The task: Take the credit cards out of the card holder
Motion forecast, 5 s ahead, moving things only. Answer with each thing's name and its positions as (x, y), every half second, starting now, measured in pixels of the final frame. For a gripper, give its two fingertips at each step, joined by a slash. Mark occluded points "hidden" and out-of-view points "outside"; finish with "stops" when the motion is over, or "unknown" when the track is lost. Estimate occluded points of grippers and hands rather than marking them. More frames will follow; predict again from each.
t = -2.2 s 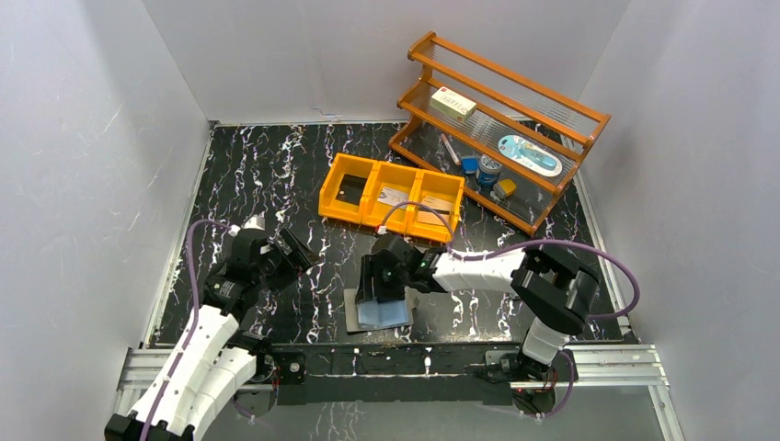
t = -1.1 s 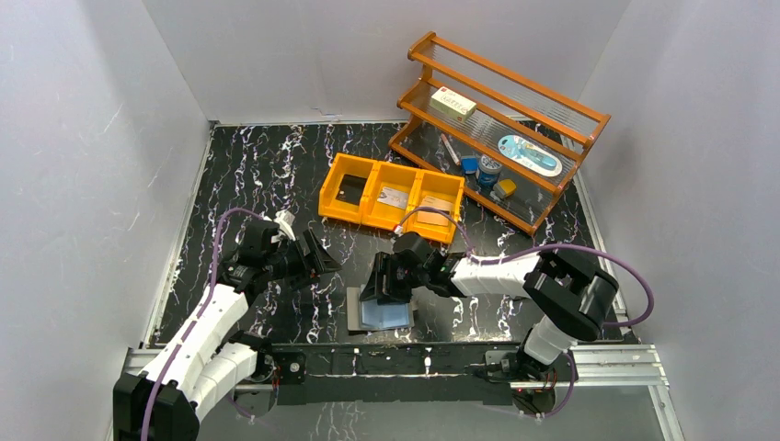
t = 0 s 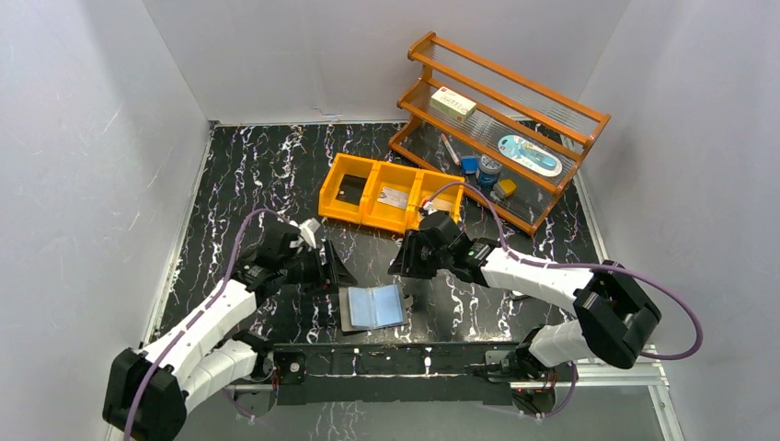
robot's left gripper: (339, 289)/(356, 281) (348, 298)/(365, 291) (353, 300)/(369, 293) (367, 286)/(381, 281) (367, 283)/(383, 279) (355, 296)/(373, 291) (349, 295)/(369, 291) (368, 296)/(381, 294) (387, 298)/(400, 297) (376, 293)/(389, 291) (370, 300)/(385, 298)
robot's right gripper: (389, 271)/(400, 273) (384, 287)/(394, 288) (384, 294)/(393, 296) (383, 295)/(392, 297) (384, 292)/(393, 294) (384, 294)/(393, 296) (384, 294)/(393, 297) (384, 294)/(393, 297) (384, 288)/(395, 293) (394, 275)/(402, 278) (385, 296)/(393, 298)

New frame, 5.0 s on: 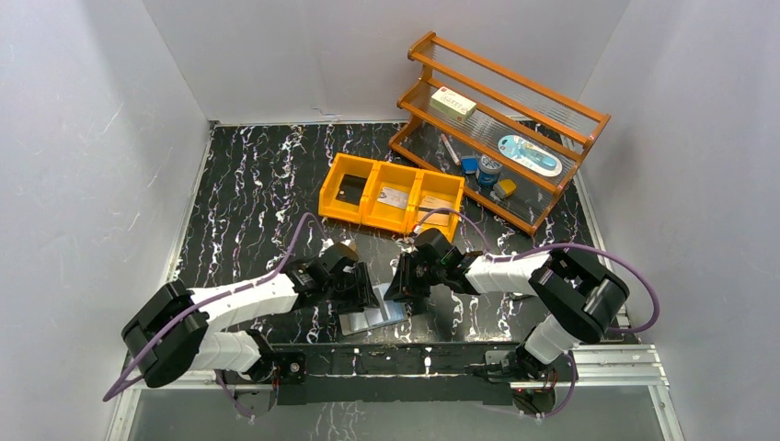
white credit card with black stripe: (378, 306) (378, 306) (377, 306) (369, 304) (355, 298) (354, 290) (357, 281) (357, 265) (359, 246) (371, 236) (377, 236)
robot's left gripper: (362, 308)/(377, 304) (361, 307)/(374, 302) (366, 307)/(372, 304) (362, 304)/(364, 304) (349, 293)/(351, 293) (349, 290)/(350, 290) (357, 273)/(358, 273) (353, 261)/(354, 261) (353, 241)/(354, 241) (364, 233)/(364, 233) (368, 234)/(369, 233)
robot's right gripper: (385, 297)/(391, 299) (388, 299)/(390, 299) (389, 300)/(389, 300) (390, 299)/(390, 299) (392, 293)/(398, 295) (383, 290)/(388, 291) (383, 295)/(389, 296) (387, 255)/(414, 260) (409, 231)/(429, 238) (394, 238)/(403, 242) (384, 234)/(386, 236)

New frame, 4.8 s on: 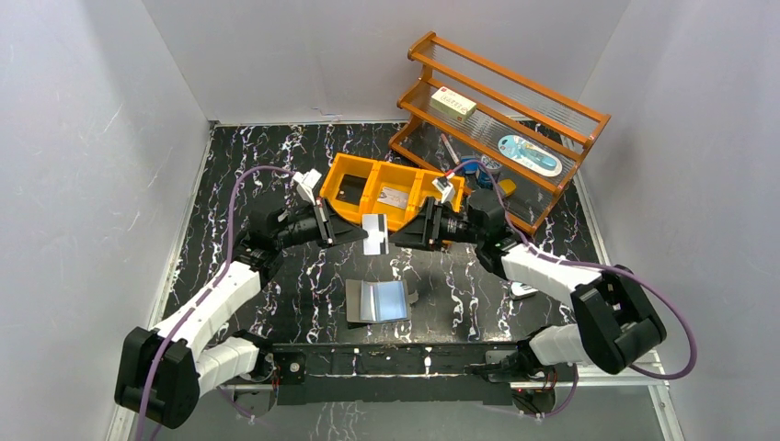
white credit card with black stripe: (375, 234) (378, 237) (378, 238) (384, 213) hidden hidden hidden hidden (391, 199) stops
robot's left gripper: (367, 232)/(367, 232) (369, 235)/(370, 235) (360, 241)/(369, 237) (324, 249)/(349, 238) (312, 260)/(340, 249) (303, 266)/(333, 255) (299, 269)/(330, 258) (302, 271)/(333, 260) (321, 284)/(346, 275) (332, 290)/(351, 282) (338, 295)/(353, 288)
robot's right gripper: (389, 237)/(395, 241) (382, 237)/(382, 238) (382, 238)/(382, 238) (403, 196)/(403, 196) (393, 190)/(393, 190) (396, 192)/(396, 192) (395, 195)/(395, 195) (390, 202)/(396, 193) (388, 257)/(399, 254) (387, 289)/(399, 290) (386, 293)/(399, 294)

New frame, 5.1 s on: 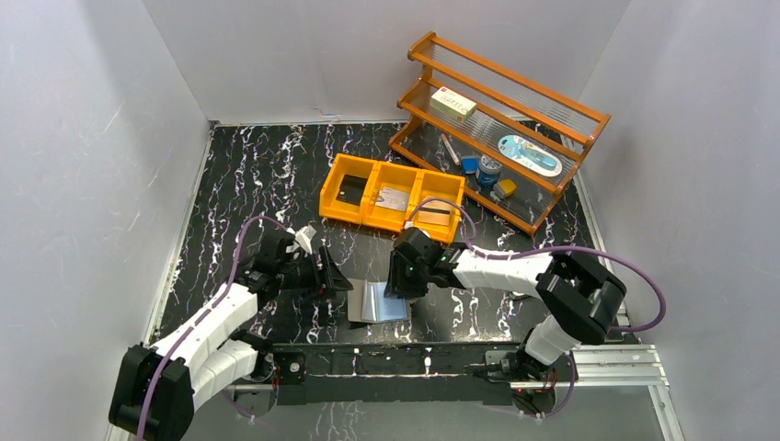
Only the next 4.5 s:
robot's left gripper: (336, 294)/(352, 286) (349, 303)/(355, 301) (352, 302)/(354, 302) (352, 303)/(354, 302) (352, 303)/(354, 302) (352, 303)/(354, 303) (353, 302)/(355, 302) (353, 302)/(355, 302) (352, 302)/(354, 302) (317, 267)/(350, 260)
robot's right gripper: (386, 293)/(398, 295) (388, 292)/(402, 293) (391, 291)/(406, 292) (390, 292)/(404, 293) (392, 295)/(405, 296) (378, 295)/(389, 296) (367, 289)/(380, 290) (390, 295)/(405, 295) (376, 292)/(391, 292) (416, 236)/(449, 238)

